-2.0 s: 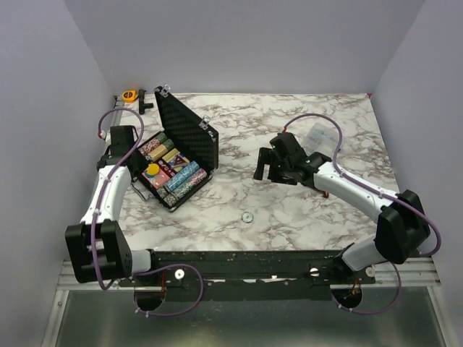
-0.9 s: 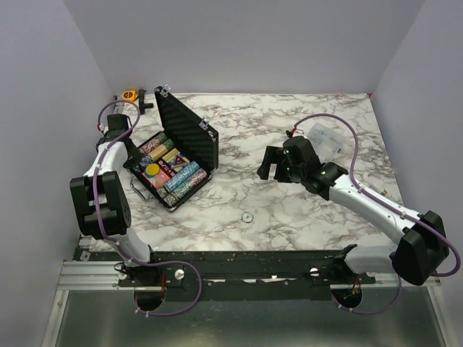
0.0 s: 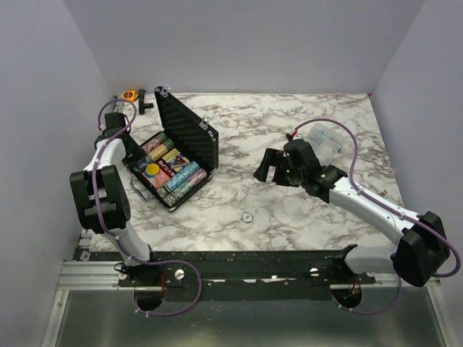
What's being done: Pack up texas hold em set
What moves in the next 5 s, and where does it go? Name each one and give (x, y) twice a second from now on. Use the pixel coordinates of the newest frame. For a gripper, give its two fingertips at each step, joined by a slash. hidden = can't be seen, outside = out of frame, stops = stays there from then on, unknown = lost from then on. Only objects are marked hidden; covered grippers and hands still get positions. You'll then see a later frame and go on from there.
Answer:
robot's left gripper: (138, 163)/(142, 160) (139, 151)/(153, 137) (171, 145)/(183, 135) (177, 141)/(188, 133) (179, 141)/(189, 133) (181, 140)/(190, 132) (181, 141)/(191, 133) (182, 141)/(191, 133) (183, 141)/(192, 133) (183, 142)/(193, 134) (188, 144)/(197, 136)
robot's right gripper: (256, 174)/(278, 178) (259, 185)/(282, 190) (246, 210)/(268, 218) (242, 209)/(261, 219) (241, 215)/(256, 224) (241, 217)/(254, 225) (241, 222)/(252, 229) (242, 218)/(259, 227) (243, 215)/(256, 221) stops

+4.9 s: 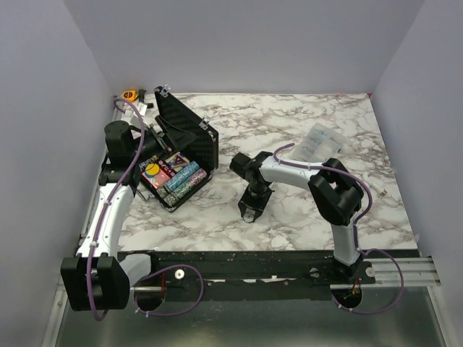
white and blue poker chip: (249, 217) (251, 211) (248, 195) (245, 180) (240, 169) (238, 166) (236, 166) (234, 167) (220, 174) hidden hidden
robot's left gripper: (186, 143)/(196, 135) (196, 149)/(206, 142) (219, 167)/(228, 160) (230, 178)/(238, 175) (234, 174)/(239, 173) (235, 170)/(240, 169) (236, 170)/(236, 169) (234, 170)/(234, 170) (220, 179)/(220, 179) (166, 174)/(166, 174) (140, 166)/(140, 166)
robot's right gripper: (246, 216)/(254, 219) (248, 210)/(257, 214) (248, 192)/(256, 198) (243, 177)/(249, 185) (237, 166)/(242, 175) (234, 163)/(239, 172) (232, 162)/(237, 171) (232, 162)/(240, 175) (249, 153)/(266, 168) (281, 157)/(302, 168) (286, 171)/(308, 179)

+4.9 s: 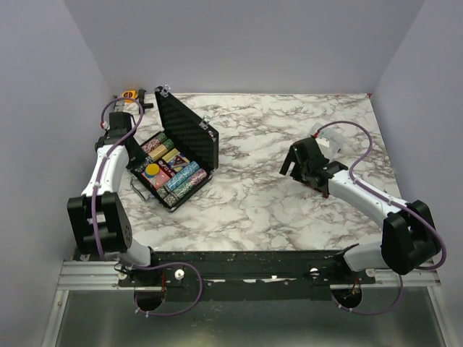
black poker case: (175, 154) (175, 154) (175, 154) (175, 154) (175, 154) (175, 154) (175, 154) (175, 154) (174, 154) (171, 160) (169, 166)
robot's left gripper: (141, 164)/(141, 164) (140, 169)/(140, 169) (138, 169)/(138, 169) (138, 169)/(138, 169) (134, 172)/(140, 167) (141, 162)/(151, 152) (185, 113)/(198, 111) (181, 114)/(194, 100) (180, 120)/(191, 106) (164, 138)/(172, 128) (153, 161)/(165, 149)
robot's right gripper: (285, 169)/(307, 177) (286, 168)/(307, 176) (286, 168)/(307, 176) (286, 168)/(307, 176) (286, 168)/(307, 176) (284, 169)/(305, 177) (271, 174)/(293, 179) (271, 172)/(292, 177) (272, 172)/(294, 177) stops

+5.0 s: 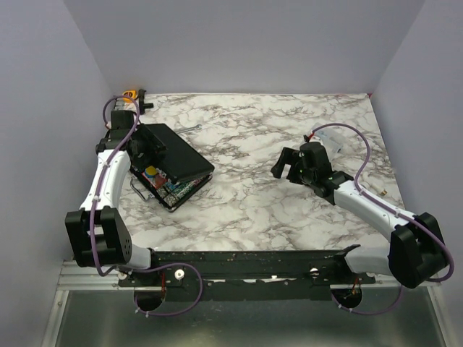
black poker case: (169, 166) (167, 168) (167, 168) (167, 168) (180, 162) (196, 155) (201, 155) stops
robot's left gripper: (153, 161)/(165, 149) (113, 182)/(133, 164) (132, 187)/(145, 171) (146, 183)/(152, 171) (148, 183)/(152, 171) (197, 179)/(201, 170) (211, 181)/(214, 174) (205, 183)/(210, 177) (201, 194)/(206, 188) (195, 181)/(205, 172) (200, 166)/(206, 160)
robot's right gripper: (274, 169)/(295, 174) (267, 173)/(288, 177) (244, 188)/(263, 188) (237, 185)/(256, 186) (237, 185)/(256, 185) (237, 184)/(256, 185) (230, 186)/(245, 190) (221, 178)/(235, 184) (218, 184)/(232, 187) (218, 185)/(232, 188) (220, 187)/(231, 189)

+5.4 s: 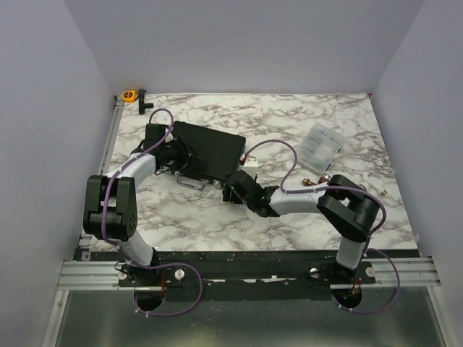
robot's left gripper: (198, 165)/(203, 159) (189, 164)/(196, 156) (168, 163)/(171, 160) (161, 178)/(164, 175) (158, 174)/(164, 166) (157, 180)/(164, 172) stops
robot's right gripper: (224, 191)/(239, 191) (223, 172)/(235, 172) (219, 171)/(224, 171) stops

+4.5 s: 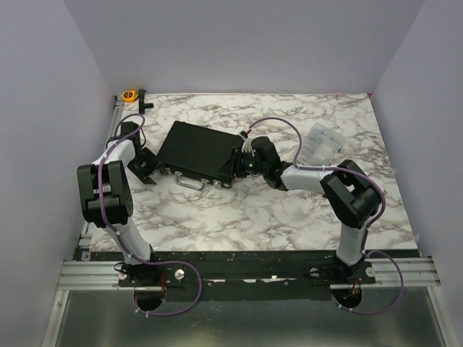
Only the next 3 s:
robot's left gripper: (157, 182)/(165, 173) (158, 182)/(165, 173) (167, 182)/(168, 179) (166, 177)/(166, 174) (162, 166)/(168, 155) (185, 144)/(198, 144) (180, 141)/(195, 147)
robot's right gripper: (219, 171)/(223, 171) (219, 172)/(223, 171) (219, 172)/(223, 172) (219, 172)/(223, 172) (220, 171)/(226, 171) (251, 153)/(266, 154) (299, 146)/(325, 151)

